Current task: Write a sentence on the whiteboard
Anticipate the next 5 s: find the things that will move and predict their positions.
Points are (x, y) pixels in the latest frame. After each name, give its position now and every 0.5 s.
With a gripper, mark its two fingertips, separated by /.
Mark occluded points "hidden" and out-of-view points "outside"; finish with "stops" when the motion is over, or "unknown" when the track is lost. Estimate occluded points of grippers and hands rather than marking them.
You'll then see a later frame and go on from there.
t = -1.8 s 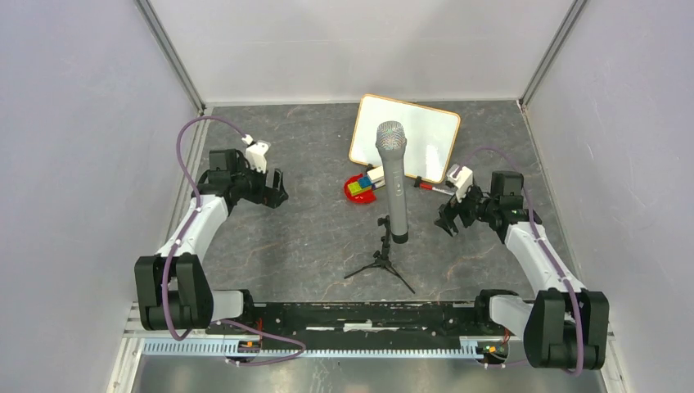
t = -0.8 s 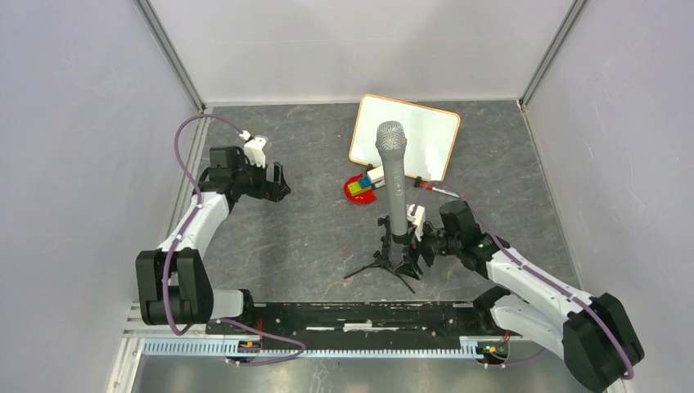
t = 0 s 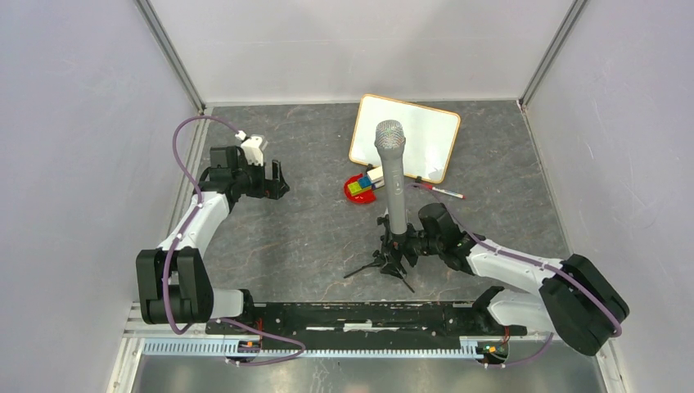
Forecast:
silver microphone on black tripod: (390, 198) (380, 189) (346, 172) (308, 152) (271, 131) (247, 124) stops
colorful block toy with red base: (365, 185) (365, 185) (365, 185) (365, 185) (365, 185) (365, 185) (365, 185) (365, 185) (365, 185) (365, 185) (344, 177)
robot's left gripper: (263, 184)/(288, 188) (259, 184)/(284, 186) (240, 184)/(265, 180) (234, 185)/(258, 179) (223, 183)/(246, 175) (216, 183)/(238, 173) (214, 181)/(236, 171) (213, 183)/(237, 173) (217, 186)/(241, 177) (219, 187)/(242, 179) (224, 186)/(246, 179)
robot's right gripper: (380, 270)/(388, 246) (368, 260)/(378, 238) (342, 244)/(352, 222) (312, 225)/(322, 205) (282, 203)/(292, 184) (258, 194)/(267, 178) (258, 202)/(269, 180) (280, 207)/(290, 180) (360, 204)/(370, 177) (382, 207)/(391, 182) (361, 195)/(370, 172)

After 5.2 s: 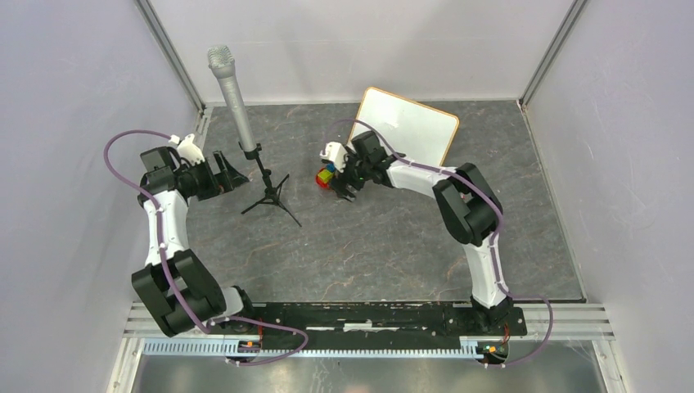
colorful block toy with red base: (331, 172) (311, 161) (317, 158) stops
yellow-framed whiteboard: (402, 134) (402, 134) (402, 134) (402, 134) (402, 133) (401, 133) (399, 131) (398, 138) (388, 157) (363, 190) (361, 199)
robot's left gripper: (225, 187)/(246, 179) (227, 189)/(248, 181) (221, 185)/(243, 176) (209, 185)/(232, 171) stops
robot's right gripper: (339, 195)/(347, 171) (312, 178)/(322, 155) (355, 190)/(374, 168) (394, 194)/(415, 188) (400, 190)/(416, 188) (401, 179)/(414, 179) (410, 175)/(416, 175) (419, 180)/(419, 180) (416, 196)/(417, 196) (402, 222)/(402, 221) (398, 234)/(404, 231)

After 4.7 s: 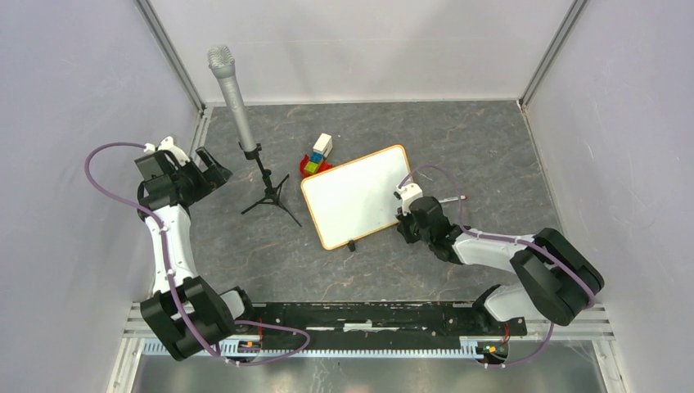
yellow-framed whiteboard: (360, 196) (361, 201) (361, 201) (358, 201) (362, 214) (369, 226) stops
robot's left gripper: (206, 188)/(229, 173) (205, 187)/(228, 171) (205, 185)/(228, 170) (205, 185)/(228, 170) (205, 186)/(228, 170) (205, 185)/(228, 169) (205, 185)/(228, 168) (204, 174)/(227, 159) (209, 191)/(237, 189) (239, 227)/(259, 247) (266, 234)/(278, 261)
robot's right gripper: (401, 228)/(401, 227) (403, 240)/(410, 234) (401, 235)/(409, 228) (400, 227)/(404, 224) (406, 235)/(406, 234) (414, 249)/(415, 249) (411, 267)/(418, 262) (402, 259)/(422, 240) (408, 208)/(426, 184) (452, 190)/(469, 167) (459, 201)/(462, 178)

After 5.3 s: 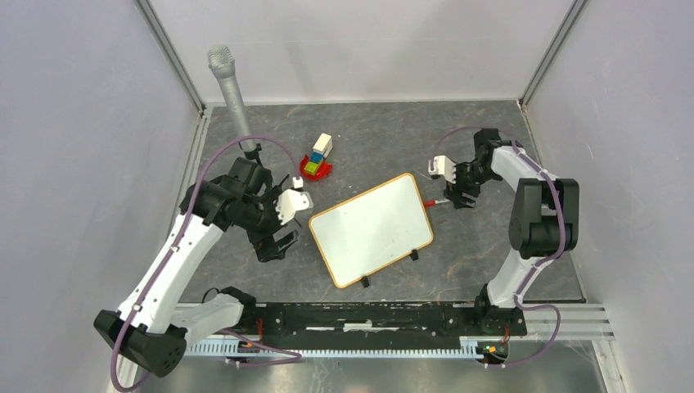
white marker pen: (445, 200) (445, 203) (453, 179) (433, 167) (407, 181) (397, 199) (394, 201) (388, 203) (378, 206) (377, 201) (378, 199)
red marker cap: (429, 203) (429, 203) (438, 175) (417, 163) (389, 180) (377, 199) (374, 201) (368, 206) (356, 210) (355, 207) (355, 205)
robot's left gripper: (274, 226)/(284, 255) (291, 213)/(300, 243) (308, 183)/(316, 215) (341, 168)/(349, 201) (354, 186)/(365, 210) (365, 198)/(372, 210) (369, 208)/(370, 210) (367, 216)/(367, 218) (355, 218)/(355, 221) (356, 212)/(356, 215) (357, 210)/(358, 213)
robot's right gripper: (455, 207)/(456, 187) (456, 209)/(456, 206) (473, 186)/(473, 186) (446, 162)/(446, 162) (414, 186)/(414, 186) (401, 199)/(401, 199) (403, 195)/(403, 195) (390, 216)/(391, 185) (382, 217)/(379, 185) (374, 210)/(372, 199) (372, 203)/(371, 197)

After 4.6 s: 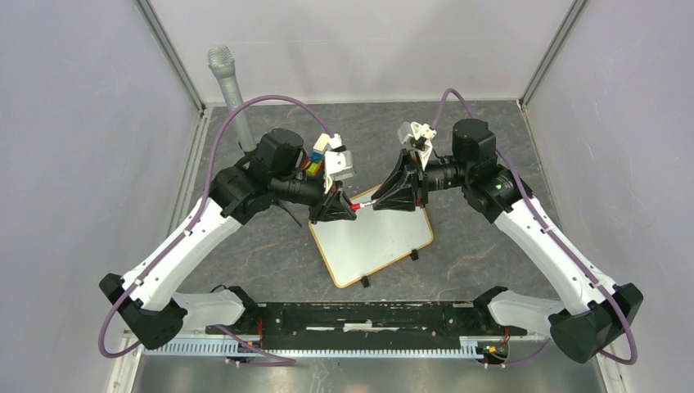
white marker pen: (377, 201) (378, 199) (386, 187) (394, 176) (406, 164) (406, 168) (406, 171) (407, 175) (408, 180) (411, 189) (413, 198)
red marker cap: (355, 206) (356, 204) (349, 208) (342, 213) (311, 226) hidden hidden (240, 241) stops
robot's left gripper: (356, 212)/(356, 214) (358, 210)/(358, 213) (358, 212)/(358, 215) (344, 217)/(345, 220) (296, 230)/(297, 232) (245, 237)/(248, 238) (228, 245)/(231, 245) (238, 237)/(242, 238) (236, 237)/(248, 241) (199, 210)/(226, 211) (187, 148)/(220, 150)
robot's right gripper: (373, 205)/(372, 199) (372, 203)/(371, 197) (371, 200)/(371, 199) (393, 175)/(393, 174) (407, 161)/(407, 160) (406, 163)/(407, 161) (408, 167)/(408, 166) (407, 173)/(407, 172) (407, 176)/(408, 175) (412, 188)/(412, 187) (412, 196)/(413, 195)

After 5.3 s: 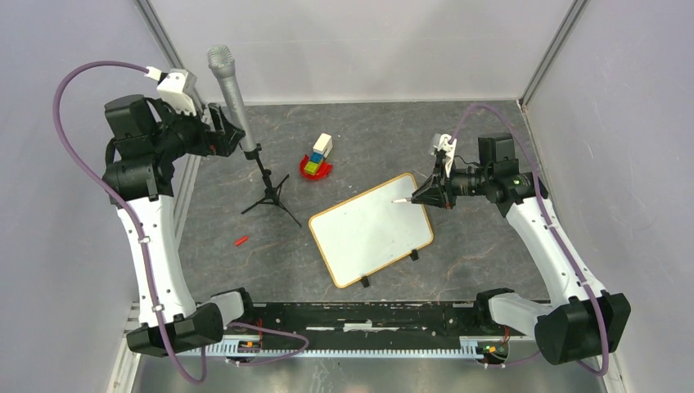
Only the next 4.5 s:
white marker pen: (413, 199) (414, 200) (411, 203) (401, 208) (387, 218) (375, 225) (370, 229) (368, 232) (363, 239) (357, 247)
robot's left gripper: (210, 126)/(242, 130) (198, 128)/(235, 130) (301, 137)/(325, 162) (322, 176)/(341, 201) (335, 198)/(347, 211) (338, 204)/(344, 209) (344, 208)/(345, 208) stops
robot's right gripper: (412, 197)/(413, 196) (413, 198)/(413, 197) (410, 200)/(411, 198) (397, 206)/(397, 204) (382, 217)/(382, 215) (371, 226)/(371, 224) (366, 227)/(366, 225) (366, 231)/(366, 229) (356, 238)/(356, 236) (351, 247)/(351, 245)

